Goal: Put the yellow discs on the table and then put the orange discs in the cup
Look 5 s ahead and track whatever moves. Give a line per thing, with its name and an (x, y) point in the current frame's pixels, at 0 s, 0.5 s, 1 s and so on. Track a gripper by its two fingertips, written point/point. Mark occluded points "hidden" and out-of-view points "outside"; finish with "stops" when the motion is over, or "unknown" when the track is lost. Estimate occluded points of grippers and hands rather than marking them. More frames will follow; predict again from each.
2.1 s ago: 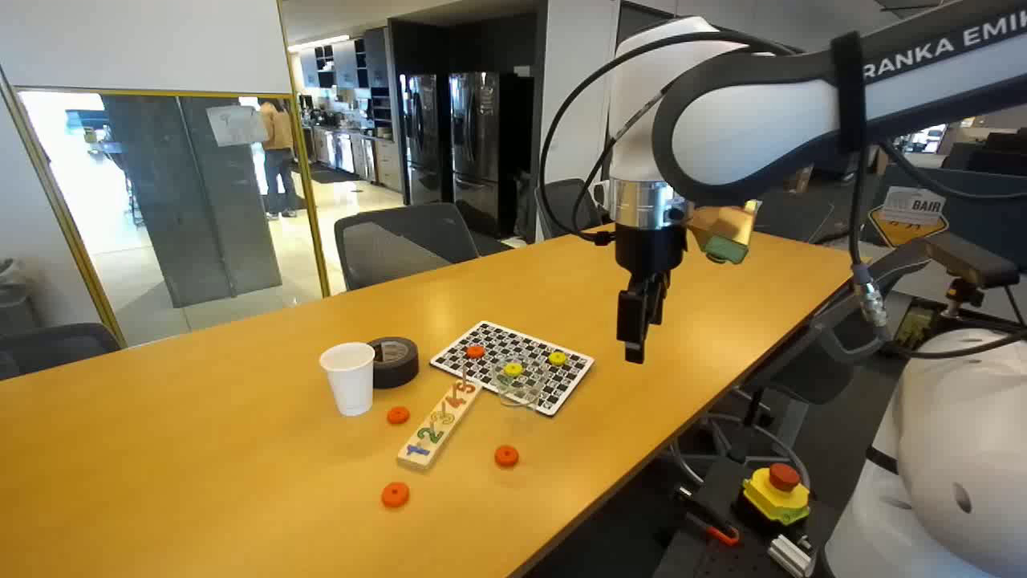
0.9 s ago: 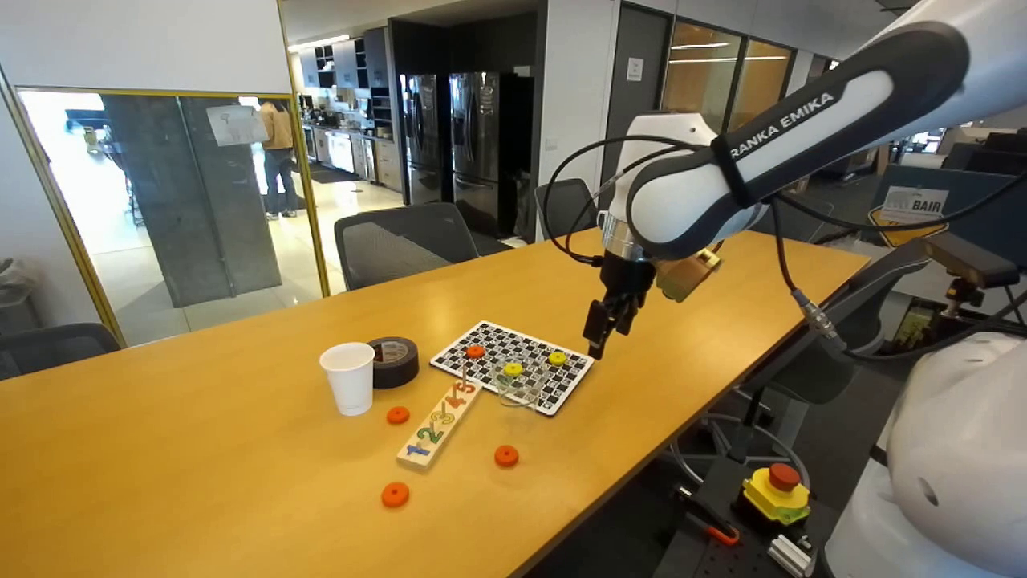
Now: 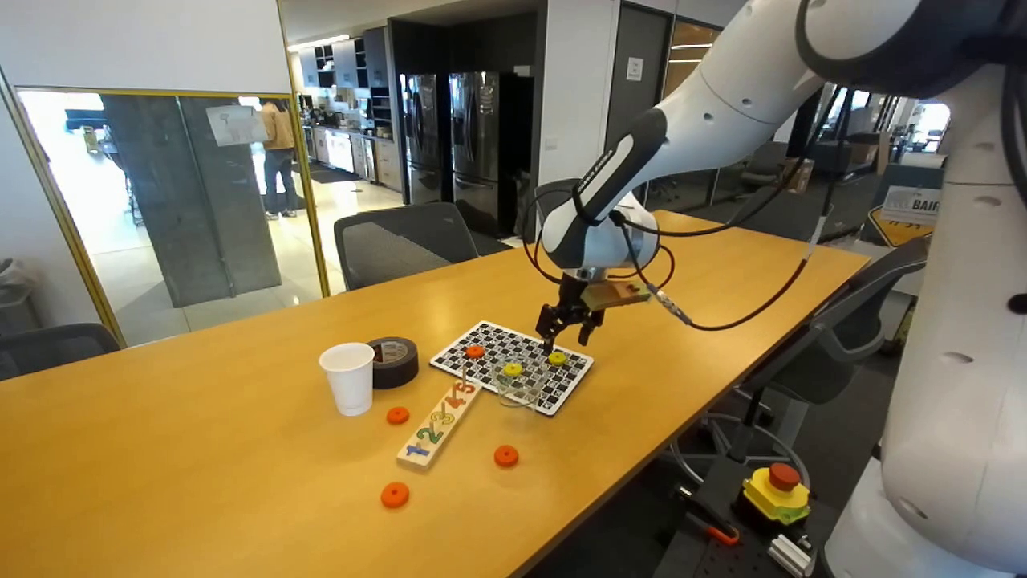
yellow disc: (557, 358) (557, 358) (557, 358) (557, 358) (557, 358) (557, 358) (557, 358) (556, 359) (556, 352) (548, 336) (537, 341)
gripper: (582, 344)/(549, 351) (576, 348)/(543, 354) (575, 347)/(541, 354) (574, 351)/(538, 357) (575, 354)/(538, 360) (575, 356)/(538, 362) (573, 358)/(538, 362) (566, 360)/(549, 361) (565, 352)/(547, 354) (564, 331)/(543, 332) (540, 339)/(518, 340)

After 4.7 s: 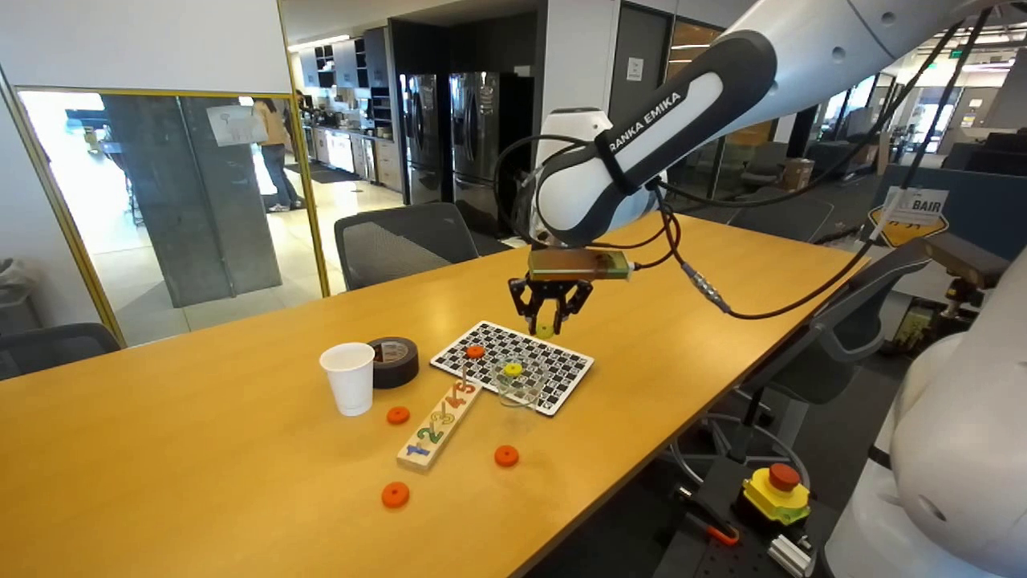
yellow disc: (544, 331) (534, 347) (524, 362) (516, 383) (515, 397) (517, 407) (520, 418) stops
gripper: (555, 331)/(534, 332) (536, 345)/(514, 346) (533, 364)/(511, 365) (530, 367)/(508, 367) (541, 346)/(497, 344) (537, 330)/(492, 327) (537, 356)/(495, 358) (535, 363)/(493, 366) (538, 365)/(496, 368) (536, 369)/(498, 372) (525, 370)/(506, 372)

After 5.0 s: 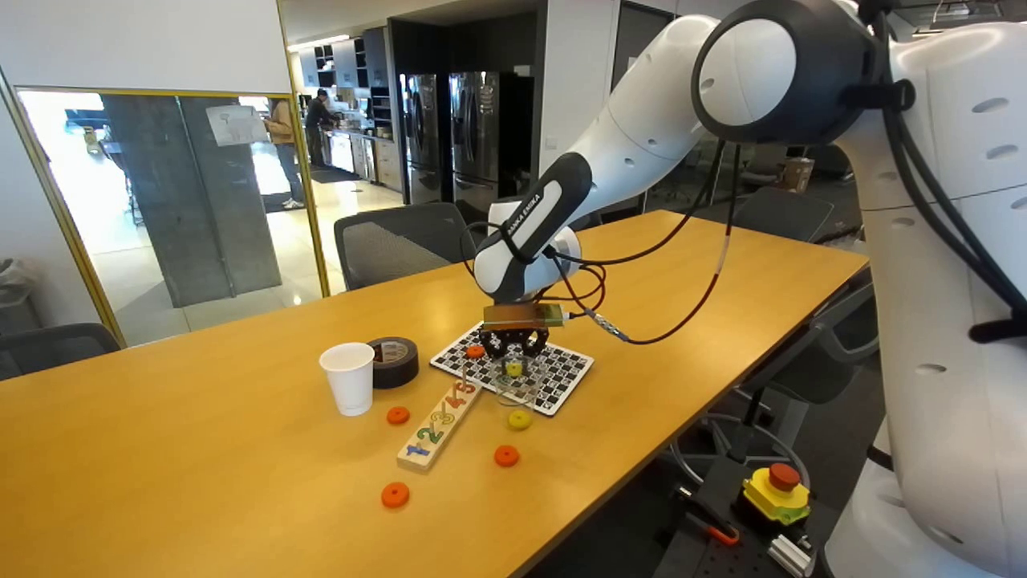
yellow disc: (513, 369) (508, 350) (505, 331) (508, 348) (515, 365) (514, 394) (509, 413) stops
gripper: (525, 370)/(506, 372) (519, 352)/(499, 352) (517, 331)/(495, 331) (513, 350)/(489, 351) (530, 367)/(506, 369) (535, 376)/(506, 379) (528, 347)/(480, 351) (507, 329)/(464, 333) (500, 338)/(461, 342) stops

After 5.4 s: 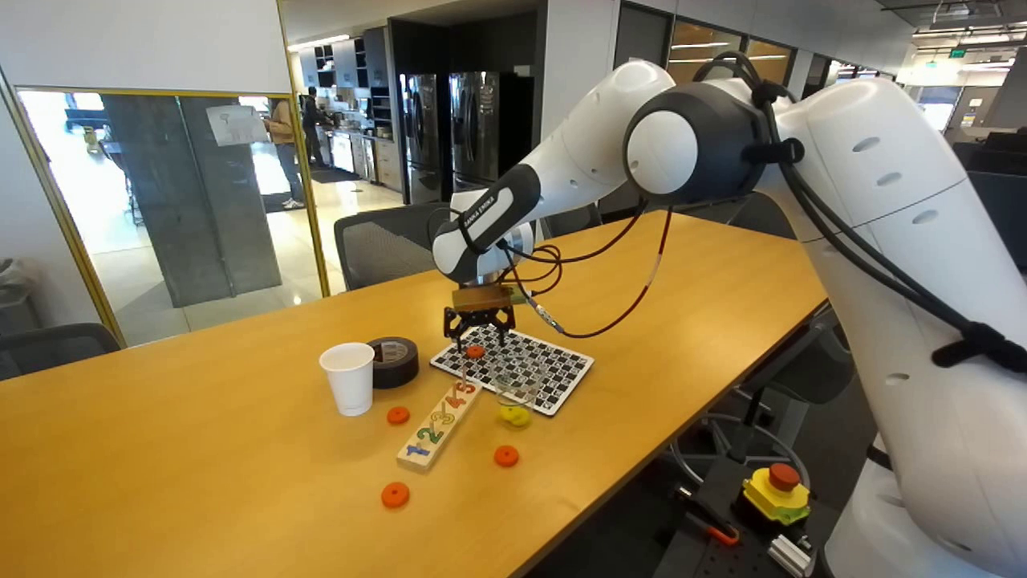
orange disc: (475, 350) (478, 350) (464, 334) (435, 316) (382, 324) hidden hidden hidden hidden hidden hidden
gripper: (501, 345)/(462, 350) (492, 350)/(469, 354) (484, 343)/(467, 345) (448, 313)/(429, 314) (387, 329)/(365, 331) (363, 342)/(340, 345) (372, 342)/(334, 347) (385, 343)/(334, 351) (413, 368)/(366, 385) (433, 390)/(388, 410) (431, 400)/(387, 420)

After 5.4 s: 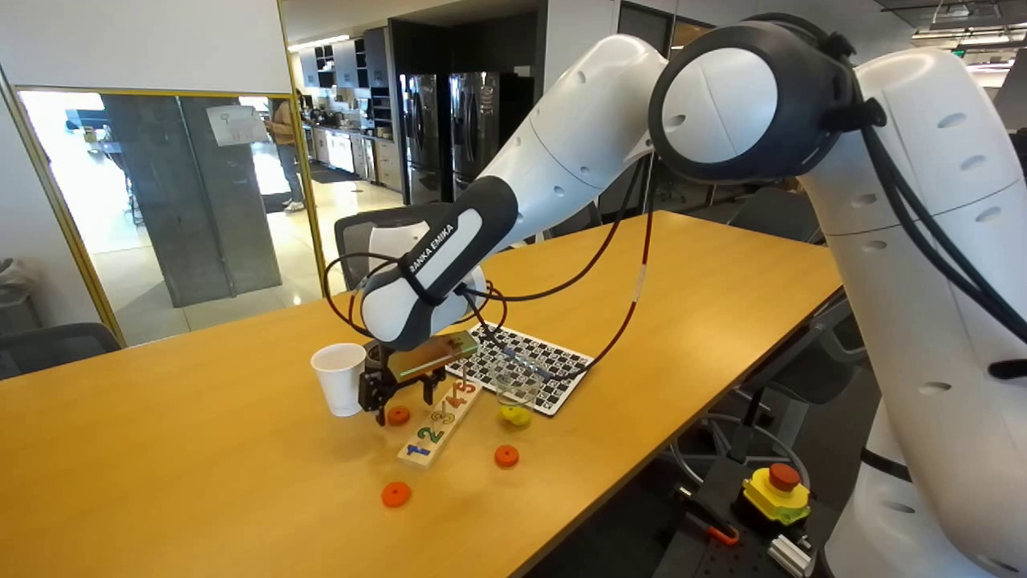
orange disc: (398, 414) (398, 414) (400, 413) (405, 400) (400, 352) (382, 344) (362, 342) (337, 352) hidden hidden hidden
gripper: (427, 402)/(384, 421) (426, 402)/(383, 422) (418, 410)/(390, 422) (419, 403)/(400, 410) (414, 353)/(393, 357) (396, 343)/(374, 346) (376, 342)/(353, 346) (350, 353)/(327, 357) (366, 347)/(321, 356) (395, 355)/(342, 367) (405, 405)/(344, 414)

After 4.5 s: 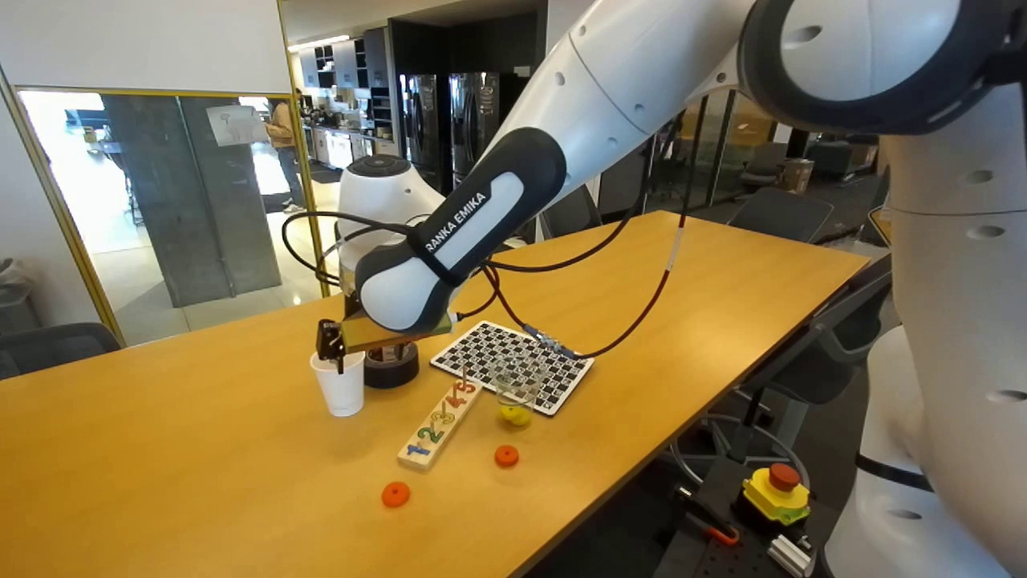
orange disc: (395, 495) (395, 495) (395, 495) (395, 495) (395, 495) (395, 495) (391, 461) (387, 426) (383, 390) (367, 364) (353, 342)
gripper: (397, 356)/(343, 368) (407, 410)/(345, 417) (439, 444)/(380, 440) (445, 477)/(386, 472) (435, 490)/(376, 484) (427, 494)/(369, 488) (417, 497)/(375, 493) (407, 482)/(380, 480) (398, 397)/(374, 394) (385, 349)/(361, 346) (365, 346)/(341, 344)

